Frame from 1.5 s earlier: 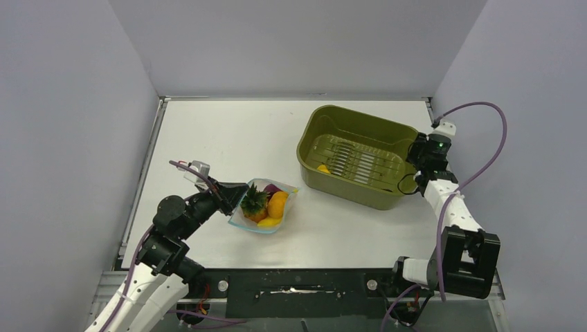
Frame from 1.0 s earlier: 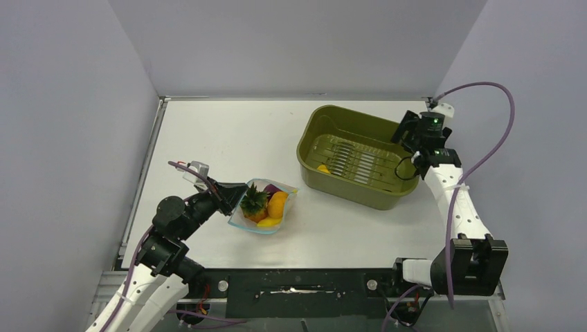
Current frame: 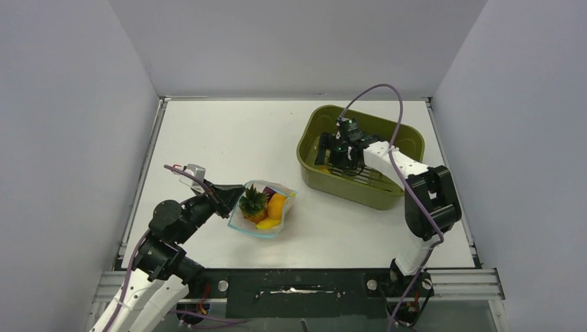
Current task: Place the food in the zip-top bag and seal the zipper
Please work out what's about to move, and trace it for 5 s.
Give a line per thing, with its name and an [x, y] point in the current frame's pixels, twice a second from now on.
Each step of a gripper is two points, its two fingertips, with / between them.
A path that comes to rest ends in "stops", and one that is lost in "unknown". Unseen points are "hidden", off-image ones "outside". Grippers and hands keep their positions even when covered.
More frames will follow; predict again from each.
olive green plastic bin: [360, 156] [360, 156] [360, 156] [360, 156] [360, 156] [360, 156] [360, 156] [360, 156] [362, 157] [368, 162] [374, 164]
robot's right gripper: [316, 163]/[338, 167] [318, 168]/[333, 169] [336, 143]/[345, 144] [333, 149]/[352, 150] [325, 167]/[344, 170] [322, 162]/[329, 163] [332, 144]/[344, 143] [331, 147]/[342, 138] [329, 184]/[337, 171] [333, 182]/[336, 178] [327, 168]/[330, 166]

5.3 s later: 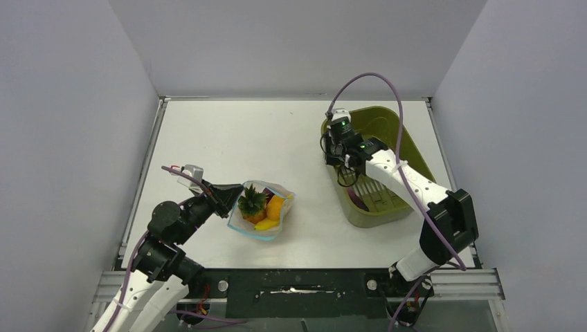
yellow pear: hidden hidden [338, 150] [338, 150] [338, 151] [338, 151] [338, 152] [345, 151] [352, 151] [336, 148] [297, 162]
purple eggplant: [355, 196] [348, 193] [343, 190] [343, 190] [343, 190] [343, 190] [343, 190] [343, 190] [343, 190] [343, 190] hidden
robot's right gripper: [326, 158]/[330, 157] [319, 147]/[329, 149] [324, 127]/[344, 131] [350, 127]/[367, 139] [343, 136]/[355, 153] [334, 140]/[343, 160] [333, 141]/[340, 158] [340, 148]/[351, 163] [348, 141]/[365, 149] [332, 150]/[351, 146] [293, 174]/[305, 157]

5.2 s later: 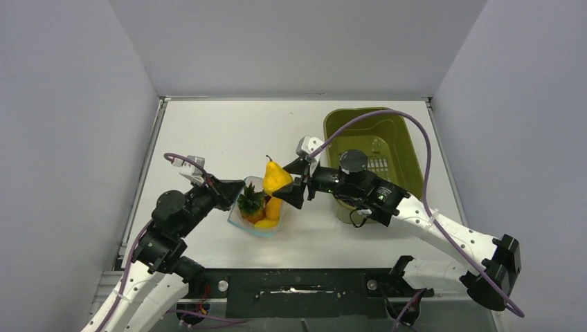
olive green plastic bin: [372, 165] [372, 165] [372, 165] [372, 165] [372, 165] [372, 163] [369, 156] [367, 150] [368, 157] [360, 155] [353, 149]
yellow pear: [276, 177] [261, 198] [262, 204] [265, 208] [269, 213] stops
robot's right gripper: [273, 192]/[281, 170] [256, 218]/[260, 194] [260, 217]/[267, 190] [257, 208]/[267, 180] [276, 171]/[300, 146] [322, 151]/[345, 144] [323, 161]/[338, 157] [329, 162]/[332, 160] [333, 172]/[336, 169] [335, 179]/[337, 176] [334, 186]/[336, 182]

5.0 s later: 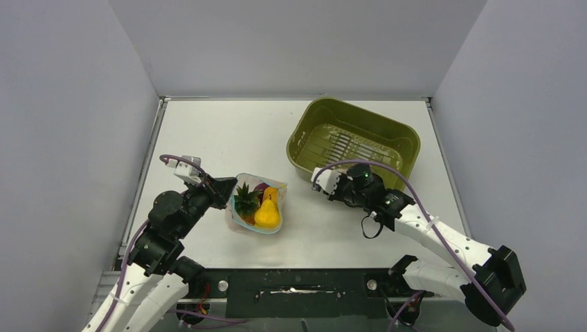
olive green plastic bin: [353, 149] [346, 157] [353, 165] [353, 165] [353, 165] [353, 164] [351, 162] [345, 166] [342, 177] stops
robot's right gripper: [334, 185]/[336, 181] [343, 197]/[343, 193] [357, 204]/[357, 189] [335, 185]/[349, 167] [349, 169]/[362, 181] [366, 180]/[374, 199] [369, 188]/[373, 197] [381, 180]/[386, 184] [390, 175]/[394, 176] [389, 164]/[399, 163] [385, 141]/[406, 144]

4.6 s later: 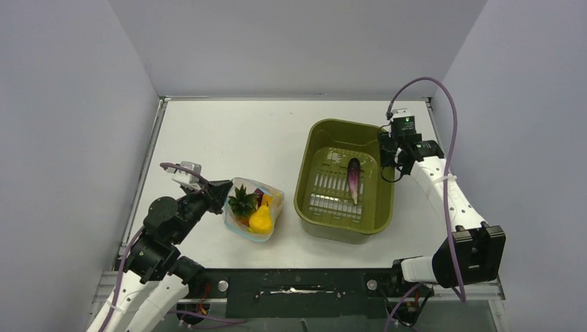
purple eggplant: [354, 179] [354, 179] [354, 179] [354, 179] [352, 179] [352, 178] [350, 171] [331, 167] [288, 184] [268, 197] [255, 208]
robot's right gripper: [387, 161]/[403, 159] [381, 139]/[400, 142] [354, 149]/[370, 151] [347, 161]/[365, 162] [350, 167]/[365, 167] [349, 167]/[362, 167] [345, 154]/[359, 152] [321, 150]/[333, 141] [280, 184]/[282, 165] [247, 215]/[242, 195] [235, 227]/[228, 209]

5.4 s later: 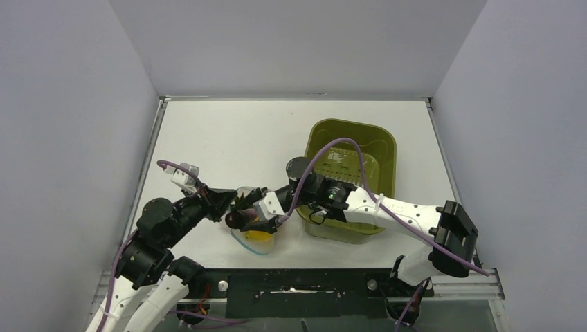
clear zip-top bag with blue zipper: [251, 220] [251, 219] [251, 218] [252, 219] [252, 220] [252, 220] [252, 219] [252, 219] [260, 234] [264, 245] [264, 246]
yellow pear: [259, 230] [261, 231] [263, 230] [263, 231] [263, 231] [263, 231] [262, 231] [262, 231] [268, 244] [275, 258] [276, 260]
purple eggplant: [244, 218] [254, 216] [261, 218] [264, 219] [264, 219] [264, 219] [263, 219] [261, 218] [271, 247] [290, 283] [294, 291]
small toy pineapple: [240, 213] [241, 214] [241, 215] [242, 215] [242, 215] [242, 214] [242, 214] [239, 214] [244, 228] [246, 236] [246, 237]
orange fruit: hidden hidden [264, 210] [263, 211] [263, 211] [263, 211] [262, 211] [263, 210] [269, 222] [271, 234] [271, 236]
round purple fruit: hidden hidden [252, 198] [254, 199] [255, 200] [255, 200] [255, 199] [254, 200] [260, 203] [263, 210] [263, 211]
robot's left gripper: [234, 190]/[236, 191] [235, 191]/[237, 192] [237, 191]/[238, 192] [237, 192]/[239, 193] [239, 192]/[240, 193] [239, 192]/[241, 193] [239, 191]/[241, 192] [233, 183]/[241, 187] [251, 172]/[257, 181] [248, 181]/[255, 189] [243, 181]/[251, 189]
robot's right gripper: [239, 227]/[231, 211] [255, 222]/[248, 208] [262, 229]/[251, 205] [275, 215]/[269, 199] [289, 216]/[283, 198] [286, 208]/[282, 194] [282, 201]/[281, 198] [282, 199]/[282, 196] [282, 199]/[281, 189] [290, 242]/[286, 223] [293, 284]/[286, 260]

